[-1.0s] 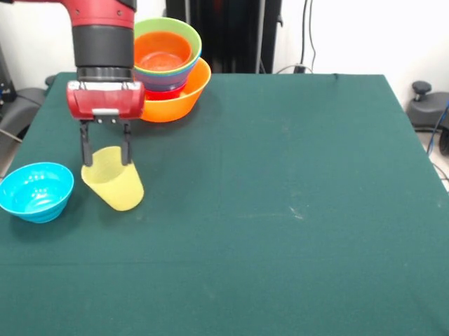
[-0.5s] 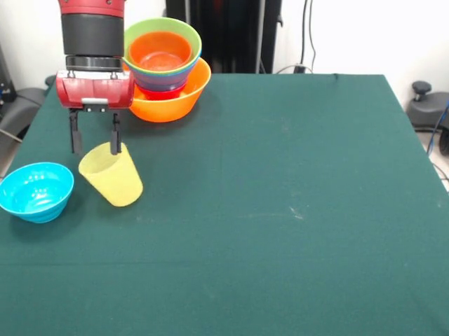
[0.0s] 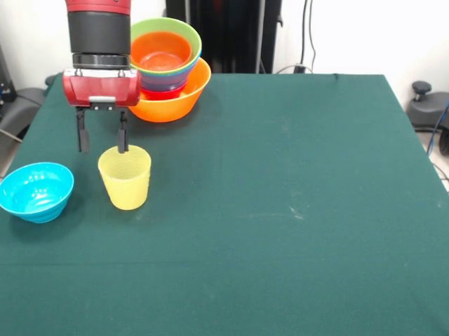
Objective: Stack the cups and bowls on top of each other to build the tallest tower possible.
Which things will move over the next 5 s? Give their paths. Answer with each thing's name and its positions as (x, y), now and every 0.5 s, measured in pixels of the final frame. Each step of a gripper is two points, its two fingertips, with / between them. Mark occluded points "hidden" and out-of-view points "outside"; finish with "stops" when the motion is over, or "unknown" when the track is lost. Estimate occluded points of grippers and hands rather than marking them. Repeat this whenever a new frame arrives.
yellow cup: (125, 176) (122, 176) (122, 176) (133, 171) (114, 167) (75, 143) (53, 97) (47, 43) (59, 7) (85, 0) (127, 0)
gripper: (123, 151)/(95, 152) (148, 153)/(120, 154) (156, 171)/(130, 173) (169, 185)/(149, 188) (141, 187)/(141, 187) (107, 155)/(107, 155) (80, 111)/(80, 111) (77, 58)/(77, 58) (86, 21)/(86, 21) (110, 2)/(110, 2) (154, 5)/(154, 5)

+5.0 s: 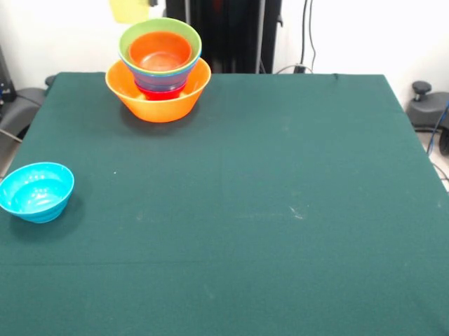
yellow cup: (127, 0) (144, 0) (147, 10) (157, 43) (160, 52) stops
gripper: (153, 4)/(153, 4) (174, 7)/(174, 7) (172, 20)/(172, 20) (177, 32)/(156, 31) (169, 29)/(146, 28) (142, 25)/(118, 23) (136, 33)/(110, 31) (119, 62)/(91, 62) (101, 104)/(71, 104) (113, 143)/(85, 145) (119, 162)/(93, 165)

